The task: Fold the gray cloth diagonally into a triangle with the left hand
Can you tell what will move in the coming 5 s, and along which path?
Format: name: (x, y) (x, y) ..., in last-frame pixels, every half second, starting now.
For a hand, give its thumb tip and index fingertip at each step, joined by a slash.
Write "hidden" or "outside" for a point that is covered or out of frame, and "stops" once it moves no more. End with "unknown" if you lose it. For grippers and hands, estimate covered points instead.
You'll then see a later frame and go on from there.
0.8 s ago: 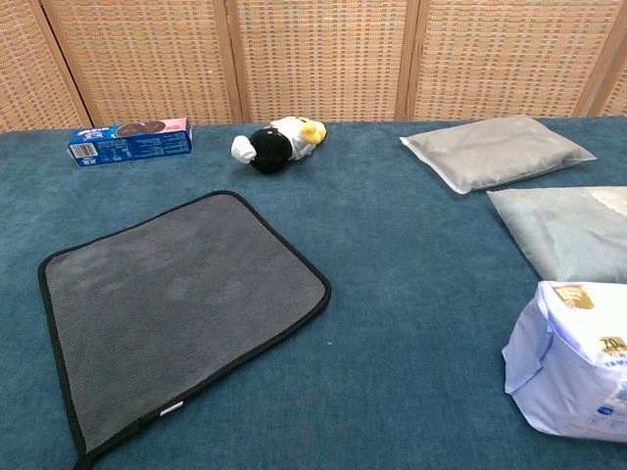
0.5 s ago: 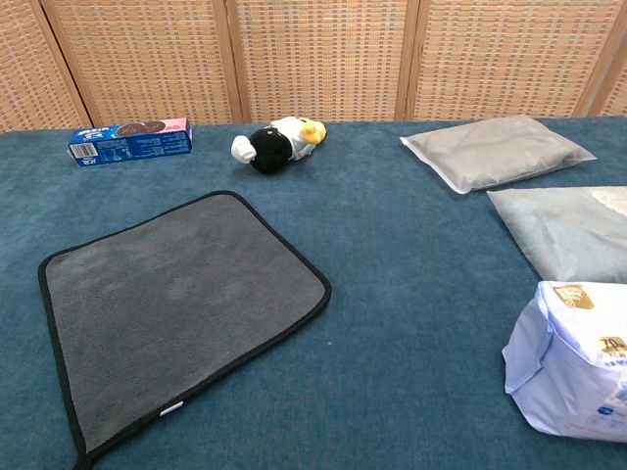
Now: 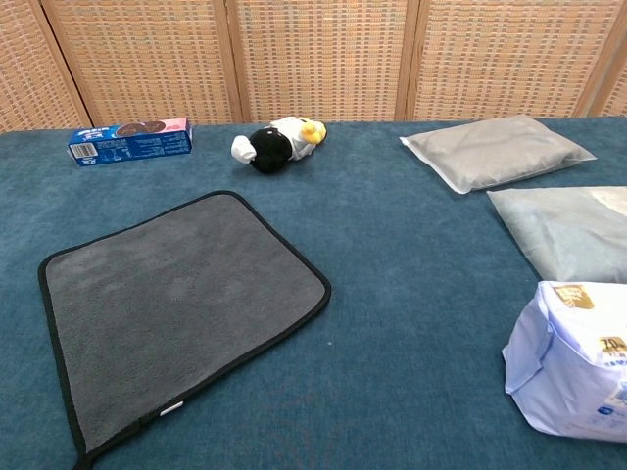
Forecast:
gray cloth with green underside: (168, 304) (168, 304) (168, 304) (168, 304) (168, 304) (168, 304) (169, 301) (169, 298) (169, 296) (173, 288) (182, 276)
left robot hand: outside outside outside (66, 447)/(141, 334) (55, 464)/(136, 350) (77, 463)/(149, 350) (95, 444)/(145, 363) (104, 422)/(130, 379) (100, 407)/(104, 385) (103, 362)/(107, 343) (124, 294)/(132, 274)

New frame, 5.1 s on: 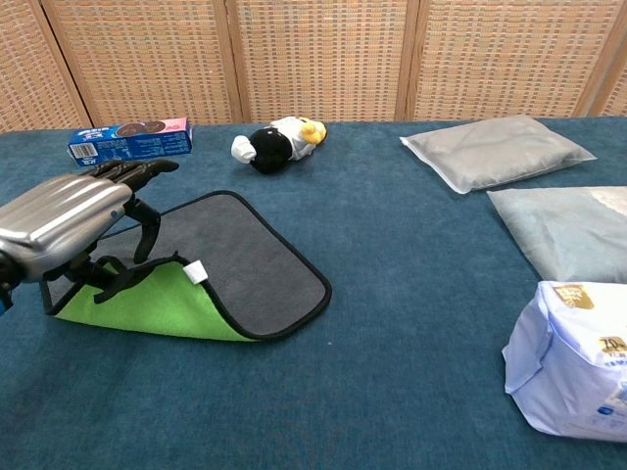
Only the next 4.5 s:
gray cloth with green underside: (184, 273) (190, 266) (194, 257) (194, 252) (194, 245) (194, 245) (194, 239) (197, 241) stops
left robot hand: (129, 280)/(138, 260) (171, 243)/(175, 229) (202, 208)/(204, 199) (201, 207)/(202, 198) (207, 195)/(208, 187) (203, 201)/(204, 194) (200, 189)/(201, 181) (199, 189)/(211, 133) (169, 206)/(193, 104) (124, 226)/(155, 110)

